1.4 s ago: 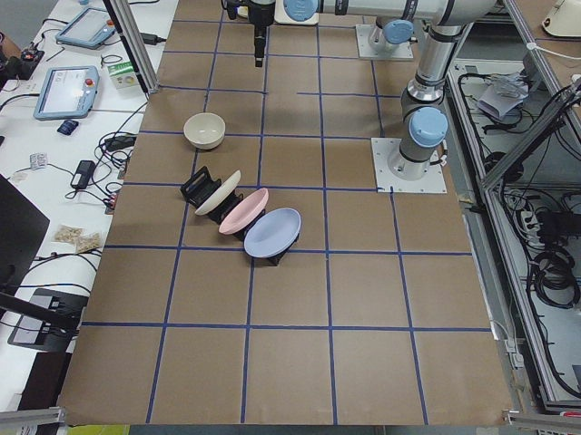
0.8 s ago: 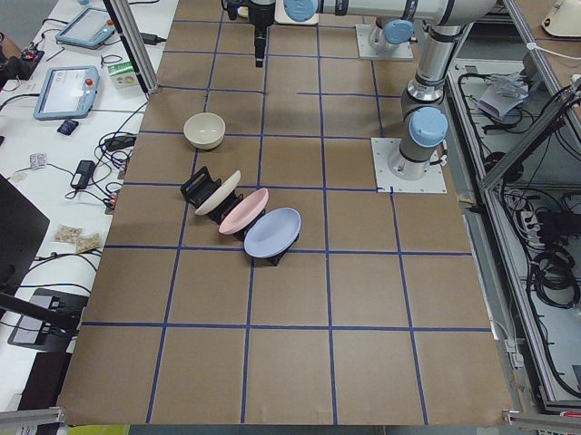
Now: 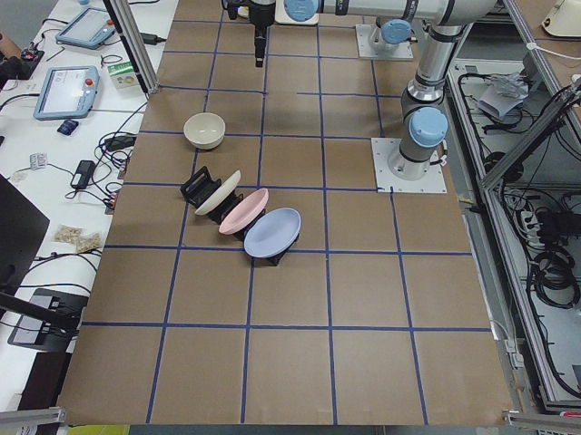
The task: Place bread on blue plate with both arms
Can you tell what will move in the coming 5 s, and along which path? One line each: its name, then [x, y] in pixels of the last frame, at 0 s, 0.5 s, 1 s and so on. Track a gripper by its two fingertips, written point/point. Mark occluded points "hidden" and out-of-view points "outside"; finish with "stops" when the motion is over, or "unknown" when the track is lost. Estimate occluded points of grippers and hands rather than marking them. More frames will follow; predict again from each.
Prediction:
robot's left gripper: [259, 68]/[260, 52] [259, 68]/[260, 52] [259, 68]/[260, 52] [259, 68]/[260, 52] [259, 68]/[259, 51] [257, 67]/[259, 49] [257, 67]/[260, 49] [257, 68]/[260, 50] [258, 70]/[260, 52] [270, 93]/[265, 73] [283, 151]/[266, 129]

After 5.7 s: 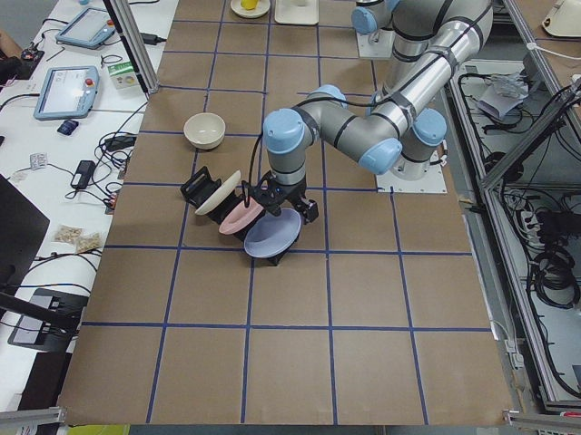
blue plate: [272, 233] [272, 233] [272, 233] [272, 233] [271, 233] [268, 221] [257, 174] [246, 128] [249, 101] [257, 80] [263, 81]
robot's left gripper: [304, 233]/[281, 215] [299, 243]/[277, 226] [295, 245]/[281, 234] [289, 246]/[288, 245] [287, 245]/[287, 245] [299, 239]/[299, 239] [308, 206]/[308, 206] [273, 155]/[273, 155] [259, 103]/[259, 103] [260, 93]/[260, 93] [265, 97]/[265, 97]
robot's right gripper: outside outside outside outside outside outside [289, 0]/outside [290, 2]/[291, 1] [293, 5]/[293, 3] [293, 7]/[293, 5] [288, 9]/[289, 7]

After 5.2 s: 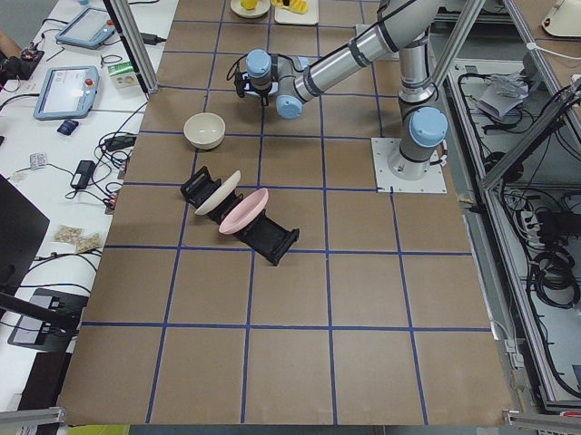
yellow ridged bread: [290, 4] [281, 29] [275, 51] [274, 64] [273, 78] [272, 83] stops
robot's left gripper: [267, 100]/[267, 100] [267, 107]/[266, 98] [253, 107]/[250, 88] [258, 86]/[257, 66] [271, 67]/[269, 48] [277, 62]/[275, 45] stops
robot's right gripper: [284, 14]/[285, 13] [274, 40]/[275, 39] [273, 60]/[273, 58] [272, 75]/[272, 74] [271, 84]/[272, 82] [272, 89]/[273, 85] [270, 87]/[271, 75] [264, 45]/[267, 34] [272, 13]/[277, 2] outside outside

